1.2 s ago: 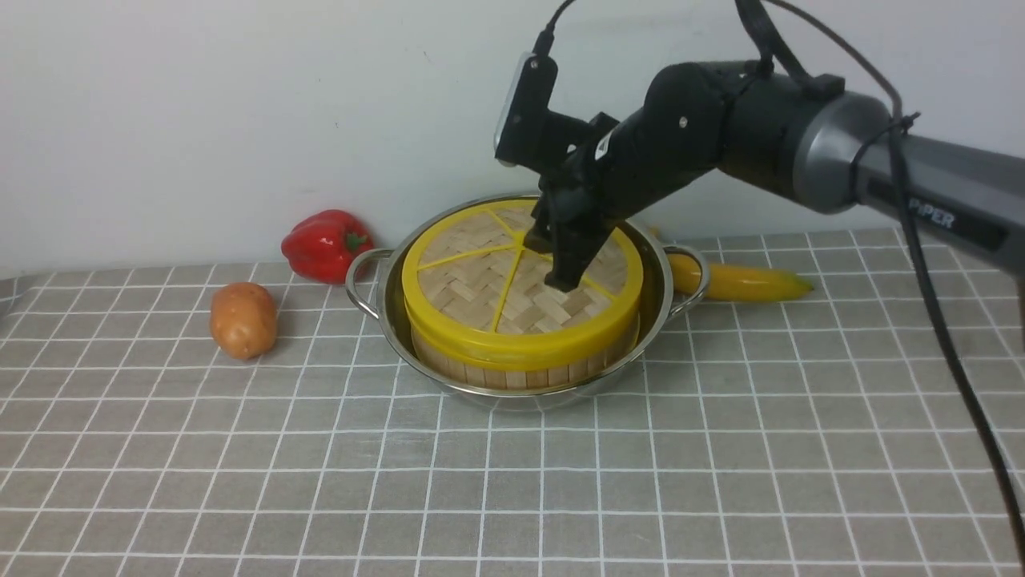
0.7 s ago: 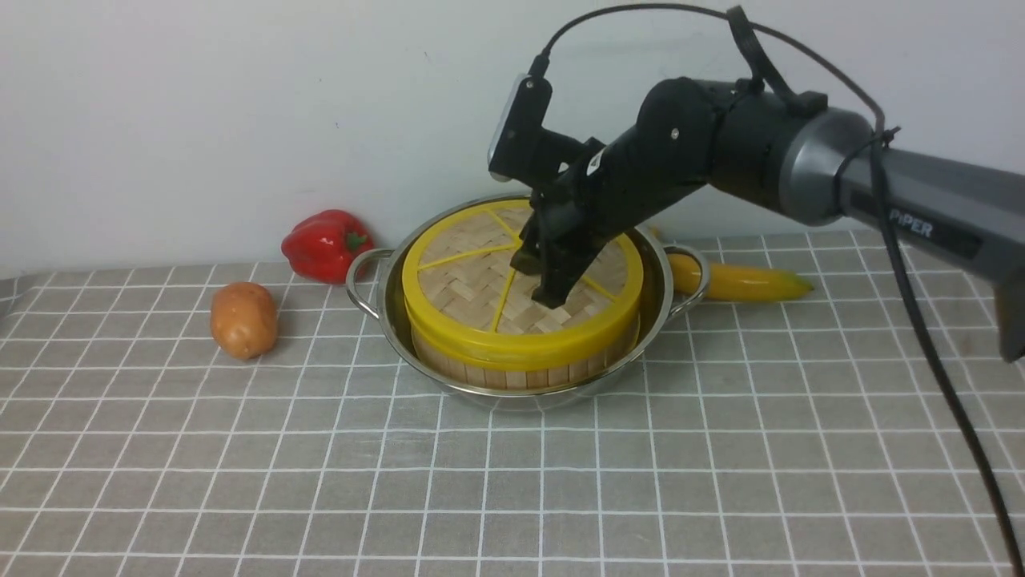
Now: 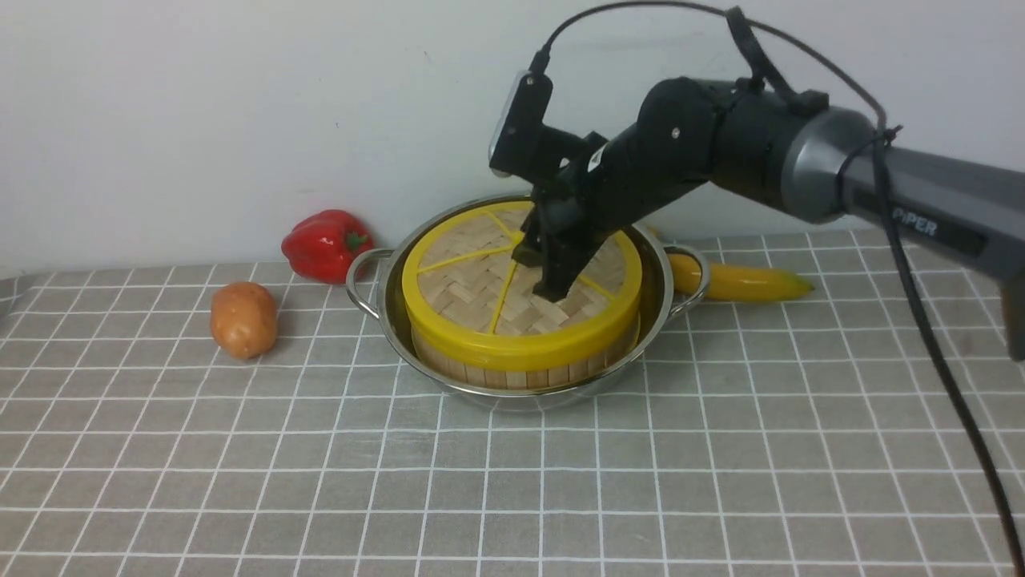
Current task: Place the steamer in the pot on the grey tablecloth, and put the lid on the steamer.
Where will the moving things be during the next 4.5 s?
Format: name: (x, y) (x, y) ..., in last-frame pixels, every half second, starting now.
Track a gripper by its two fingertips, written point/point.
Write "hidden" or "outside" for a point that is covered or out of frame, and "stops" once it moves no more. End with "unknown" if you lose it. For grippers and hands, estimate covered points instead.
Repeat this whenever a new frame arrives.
robot's right gripper: (521, 257)/(532, 232) (568, 120)/(568, 119) outside (796, 136)/(799, 134) outside outside outside outside stops

